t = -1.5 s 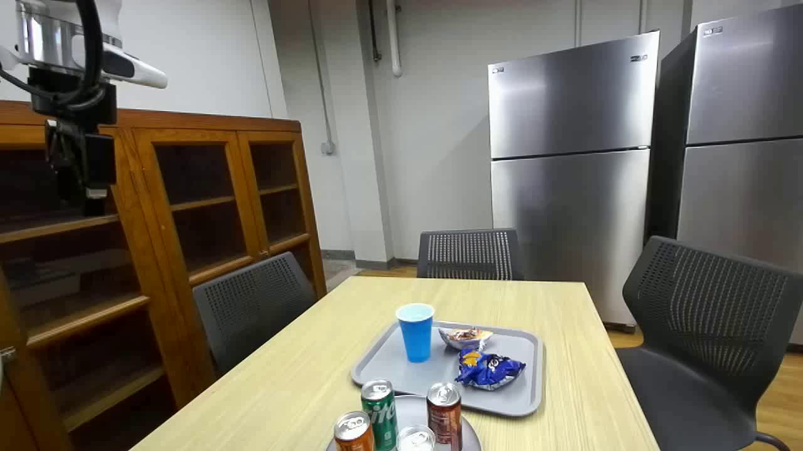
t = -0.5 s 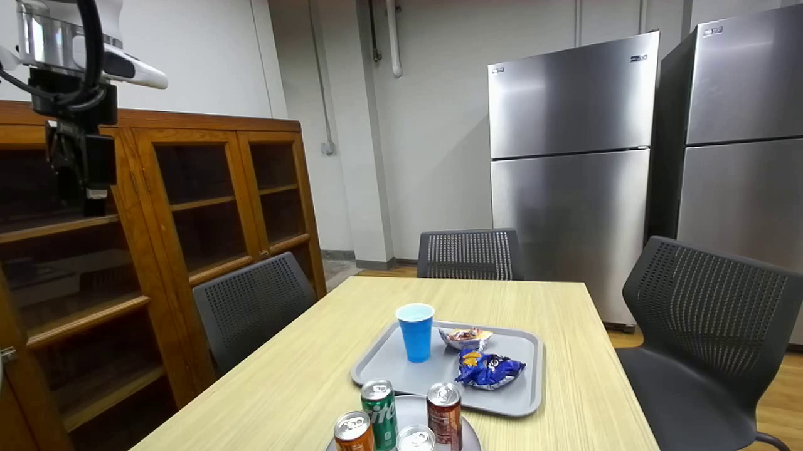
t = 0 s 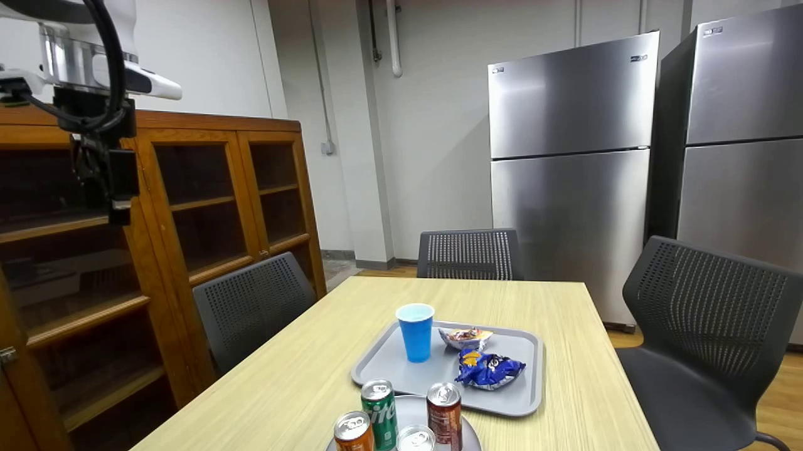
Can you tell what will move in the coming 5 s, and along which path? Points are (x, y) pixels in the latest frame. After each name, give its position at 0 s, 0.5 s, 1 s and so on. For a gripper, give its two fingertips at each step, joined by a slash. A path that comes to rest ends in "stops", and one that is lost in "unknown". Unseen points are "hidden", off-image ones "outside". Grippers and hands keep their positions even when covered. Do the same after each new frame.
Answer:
gripper: (126, 224)/(98, 209) (161, 234)/(133, 219) (201, 248)/(168, 235) (237, 254)/(202, 243) (271, 261)/(238, 251) (305, 269)/(273, 259) (340, 273)/(309, 266) (364, 278)/(336, 271) (368, 278)/(340, 271) (376, 277)/(348, 271) (393, 282)/(363, 278)

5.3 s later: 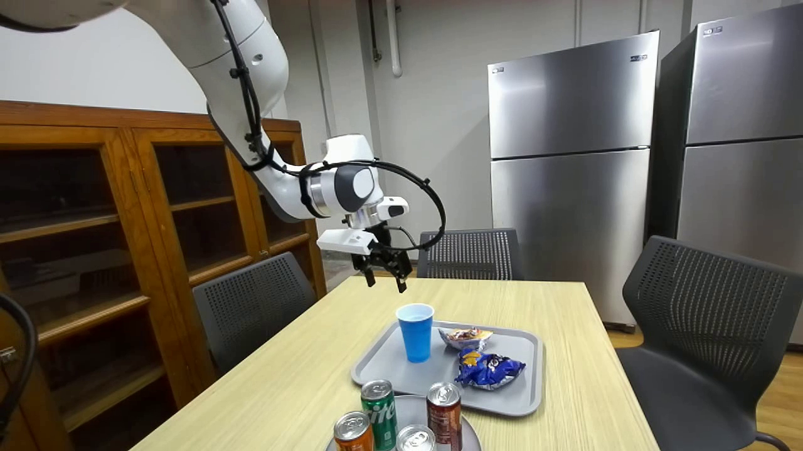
blue plastic cup: (415, 332) (415, 332) (415, 332) (415, 332) (415, 332) (417, 330) (408, 317) (383, 304) (354, 299) (330, 301) (316, 312)
gripper: (403, 289)/(373, 285) (413, 295)/(383, 292) (417, 301)/(388, 299) (417, 310)/(388, 308) (414, 315)/(396, 314) (408, 315)/(406, 315) (400, 303)/(398, 303) (372, 288)/(370, 288) (341, 287)/(339, 287) (319, 289)/(317, 289) (302, 298)/(301, 299)

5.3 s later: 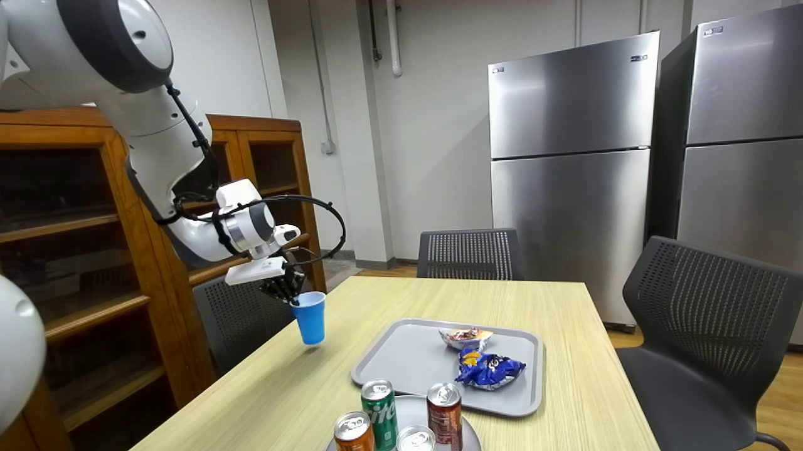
gripper: (298, 305)/(296, 305) (297, 312)/(296, 312) (307, 304)/(293, 307) (330, 277)/(302, 282) (362, 272)/(334, 275) (388, 274)/(361, 275) (412, 280)/(385, 279) (439, 290)/(411, 287) (458, 303)/(431, 299) (468, 319)/(441, 313) (478, 328)/(450, 323)

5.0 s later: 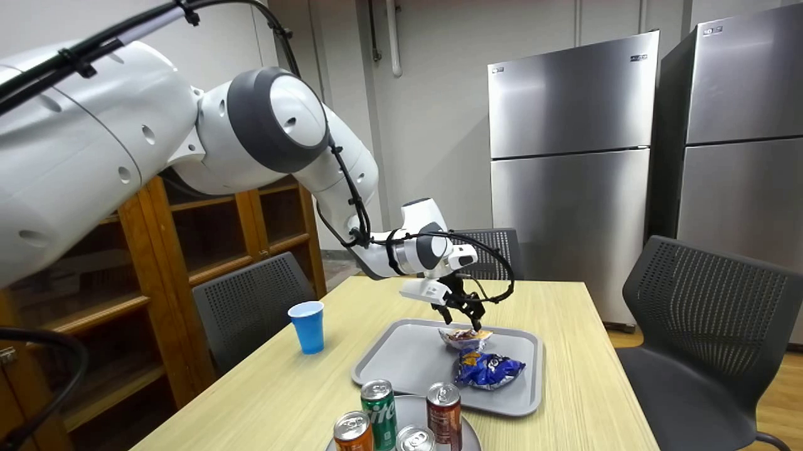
small white and brown snack bag: (465, 338) (465, 338) (464, 338) (451, 329) (435, 316) (418, 304) (386, 298) (364, 300) (352, 306) (354, 323) (354, 323)
gripper: (478, 328)/(450, 323) (481, 333)/(456, 328) (474, 334)/(465, 332) (469, 331)/(468, 331) (453, 315)/(452, 315) (423, 296)/(422, 296) (392, 292)/(392, 292) (368, 293)/(368, 293) (355, 296)/(355, 296) (359, 294)/(346, 295) (373, 285)/(349, 286)

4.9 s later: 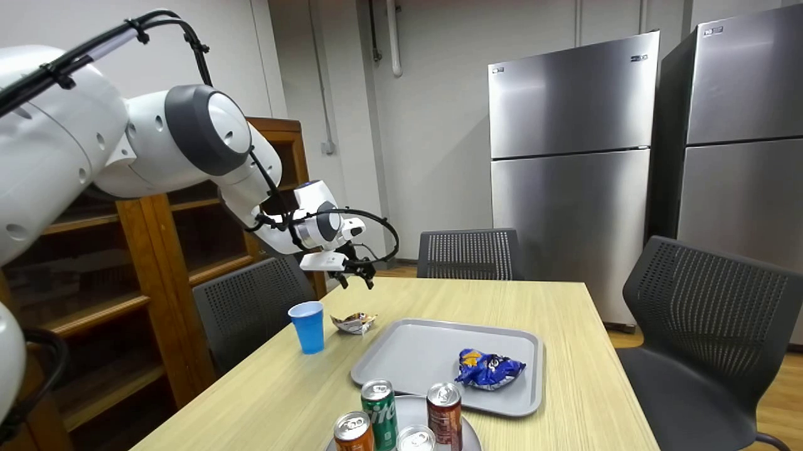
gripper: (371, 286)/(347, 287) (394, 278)/(369, 278) (414, 271)/(389, 271) (427, 266)/(401, 265) (446, 273)/(419, 269) (457, 285)/(430, 278) (463, 299)/(435, 289) (484, 322)/(456, 309) (491, 349)/(465, 331) (498, 366)/(476, 345) (503, 365)/(484, 345)

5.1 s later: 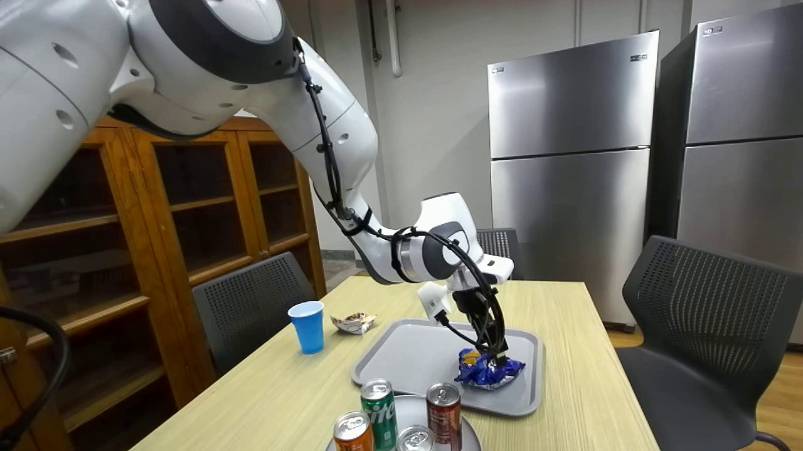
blue chip bag: (488, 370) (488, 370) (488, 369) (486, 367) (486, 366) (506, 361) (526, 356) (546, 352) (566, 377) (572, 402) (571, 407)
gripper: (504, 364)/(484, 344) (507, 360)/(488, 341) (505, 361)/(494, 351) (501, 355)/(501, 355) (501, 354)/(500, 354) (505, 343)/(505, 343) (529, 332)/(528, 332) (561, 339)/(560, 339) (580, 364)/(580, 364) (589, 390)/(589, 389) (591, 396)/(586, 388)

